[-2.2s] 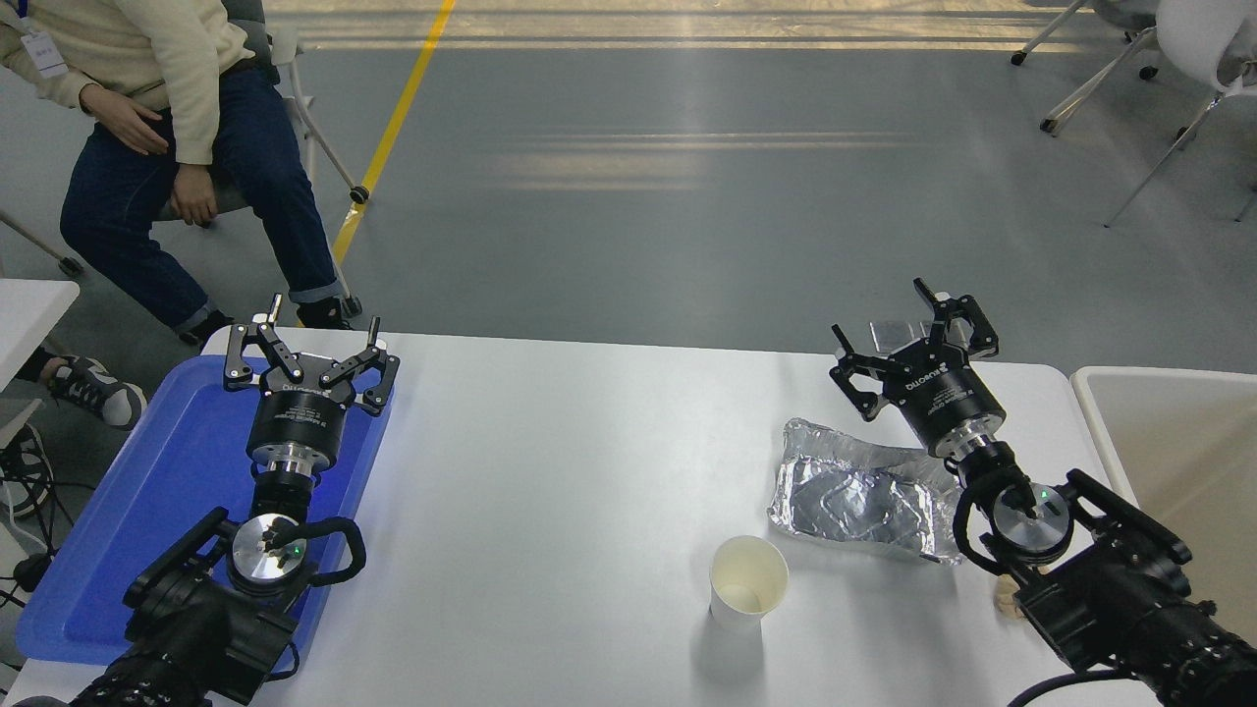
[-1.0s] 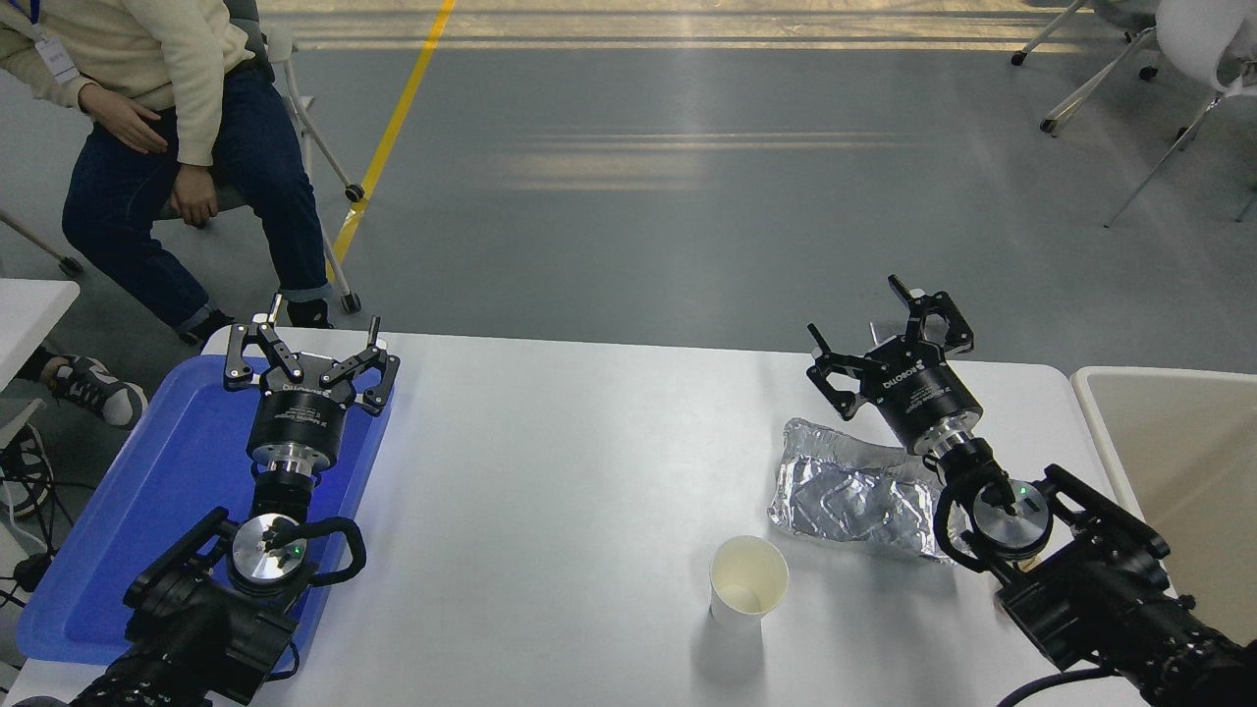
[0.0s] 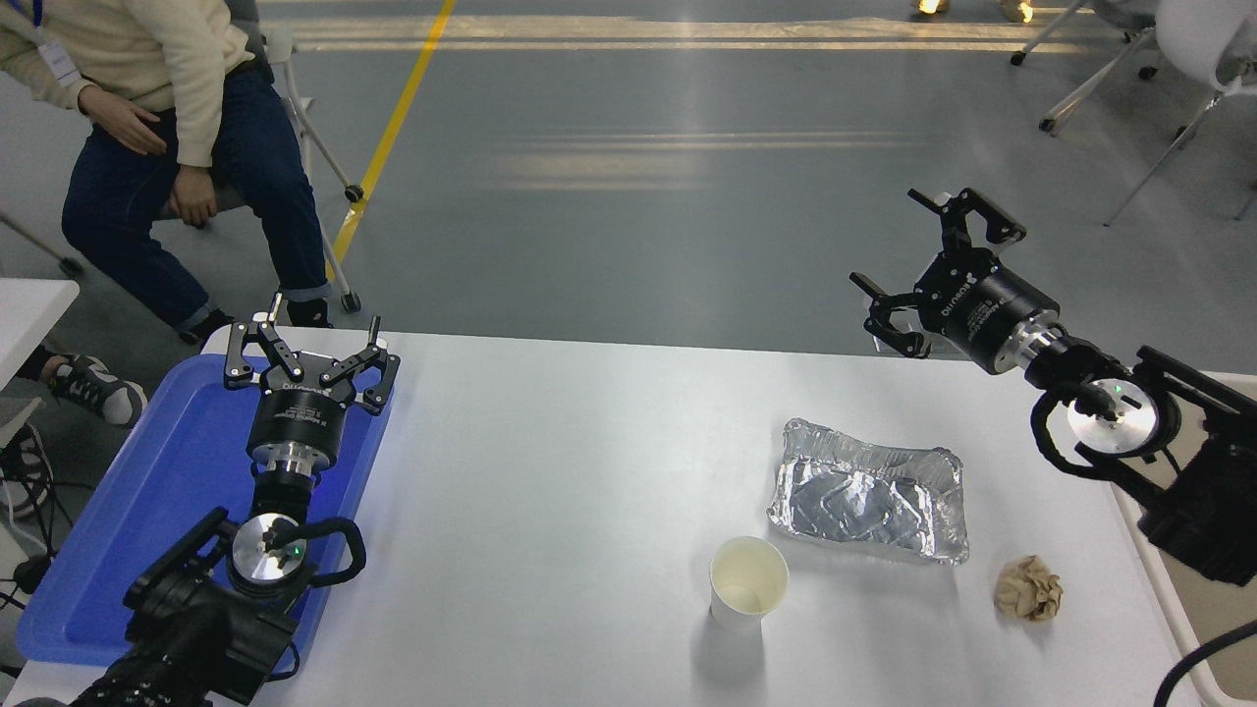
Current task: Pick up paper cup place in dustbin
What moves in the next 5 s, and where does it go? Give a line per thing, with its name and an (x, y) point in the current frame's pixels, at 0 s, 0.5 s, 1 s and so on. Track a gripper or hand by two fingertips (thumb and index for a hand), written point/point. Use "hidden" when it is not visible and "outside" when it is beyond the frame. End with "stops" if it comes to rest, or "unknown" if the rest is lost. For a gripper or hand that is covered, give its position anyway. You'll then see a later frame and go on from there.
left hand: (157, 118)/(165, 147) (157, 117)/(165, 147) (157, 117)/(165, 146) (158, 115)/(165, 144) (138, 109)/(147, 137) (62, 96)/(70, 120) (60, 91)/(54, 112) (51, 101)/(45, 121) (24, 125)/(18, 147) (26, 142)/(21, 162) (79, 91)/(84, 118)
right hand: (175, 206)/(189, 224) (175, 206)/(189, 224) (175, 206)/(189, 224) (174, 206)/(187, 224) (184, 183)/(193, 203) (236, 93)/(248, 115) (272, 70)/(289, 89) (264, 81)/(282, 99) (258, 119)/(274, 137) (274, 174)/(286, 191) (192, 95)/(209, 116)
robot's right gripper: (906, 191)/(856, 270) (891, 143)/(874, 234) (860, 174)/(894, 250) (853, 270)/(919, 315) (859, 404)/(949, 411) (903, 456)/(1010, 452) (890, 464)/(1003, 457) (851, 463)/(955, 455) (788, 495)/(881, 490) (749, 528)/(834, 527) (736, 558)/(815, 555)

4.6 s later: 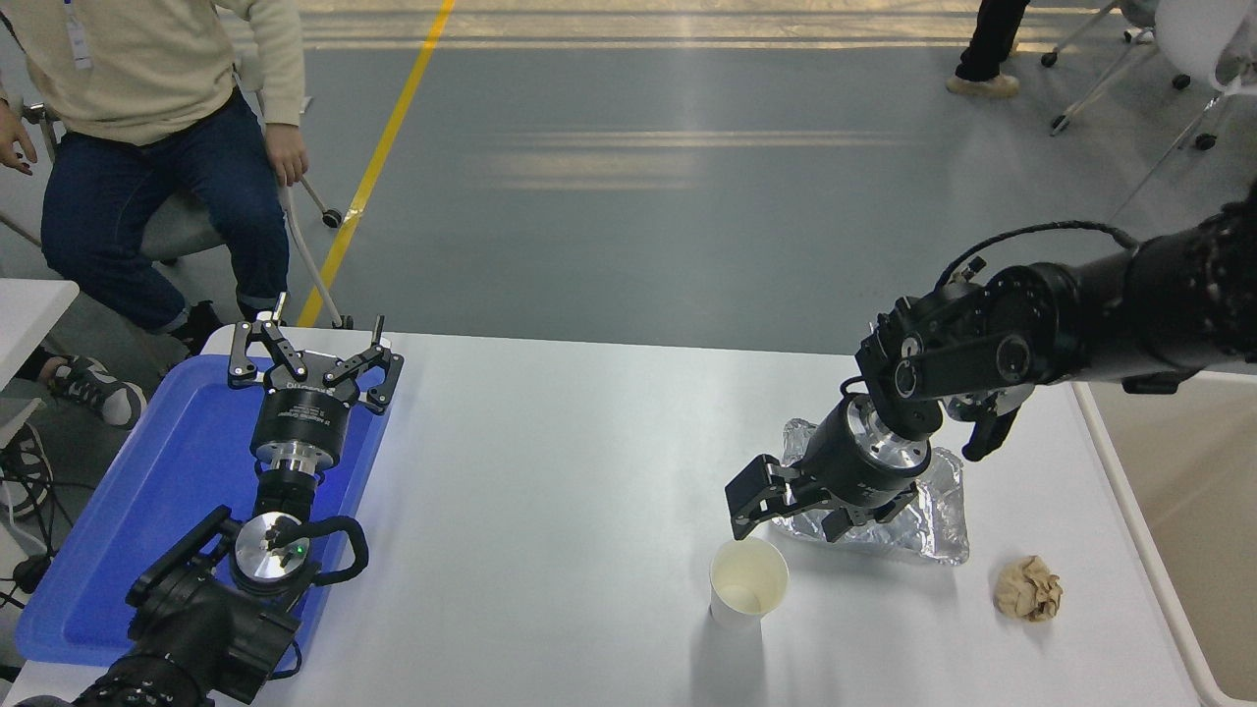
white paper cup: (746, 583) (746, 583) (746, 583) (751, 582) (757, 573) (792, 524) (845, 446) (889, 385) (1017, 346) (1144, 338) hidden
left hand: (33, 153)/(28, 171) (90, 77)/(97, 106) (119, 91)/(123, 112) (118, 94)/(126, 114) (127, 113)/(134, 128) (141, 140)/(148, 156) (143, 144)/(153, 159) (143, 141)/(153, 159) (97, 146)/(91, 186) (73, 138)/(83, 173) (70, 138)/(83, 175)
right hand: (273, 169)/(285, 185) (174, 78)/(192, 100) (152, 73)/(170, 100) (145, 73)/(155, 92) outside outside outside outside (177, 165)/(198, 187) (169, 159)/(183, 177) (170, 153)/(184, 169)
robot's right gripper: (744, 534)/(828, 534) (737, 565)/(815, 562) (750, 586)/(817, 578) (785, 582)/(785, 582) (785, 574)/(785, 574) (806, 539)/(806, 539) (877, 446)/(877, 446) (920, 383)/(920, 383) (1039, 353)/(1039, 353) (1197, 333)/(1197, 333) outside

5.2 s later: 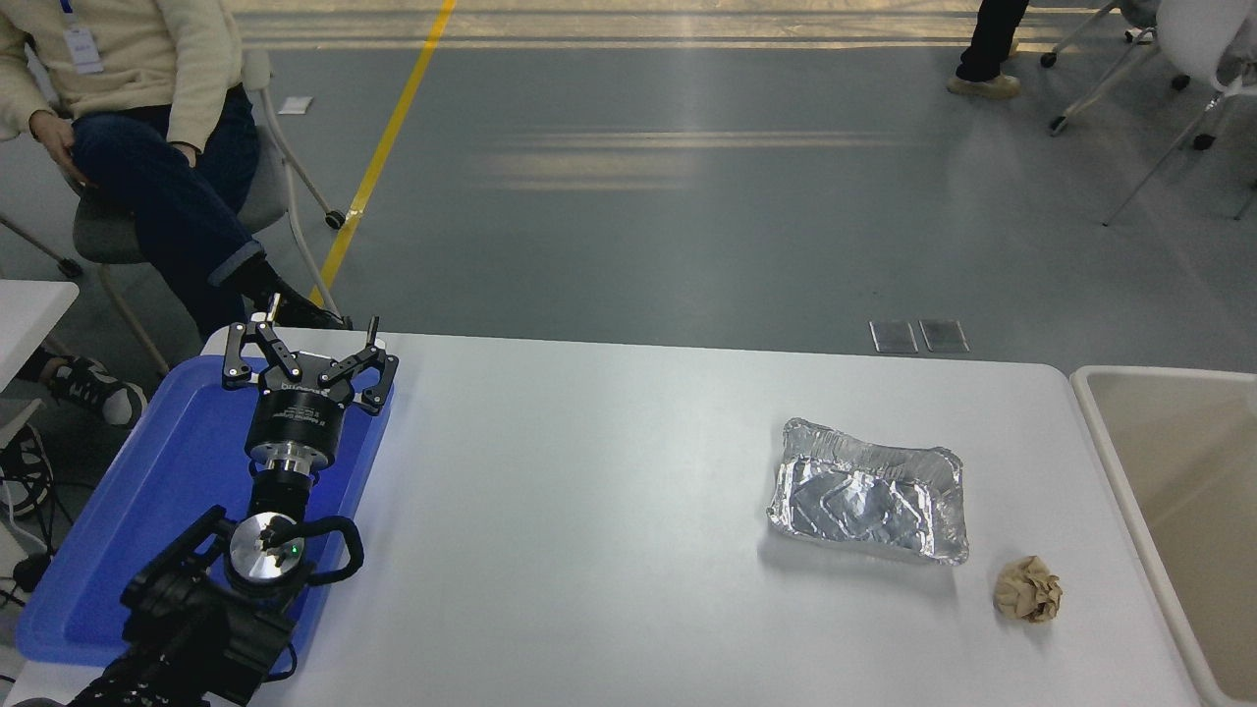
left hand: (73, 141)/(82, 181) (94, 124)/(82, 177) stops
robot's right gripper: outside outside outside outside outside (1227, 469)/outside (1173, 369)/outside (1103, 319)/(1178, 355) (1033, 357)/(1117, 366) (974, 425)/(1060, 413) (880, 431)/(970, 421)

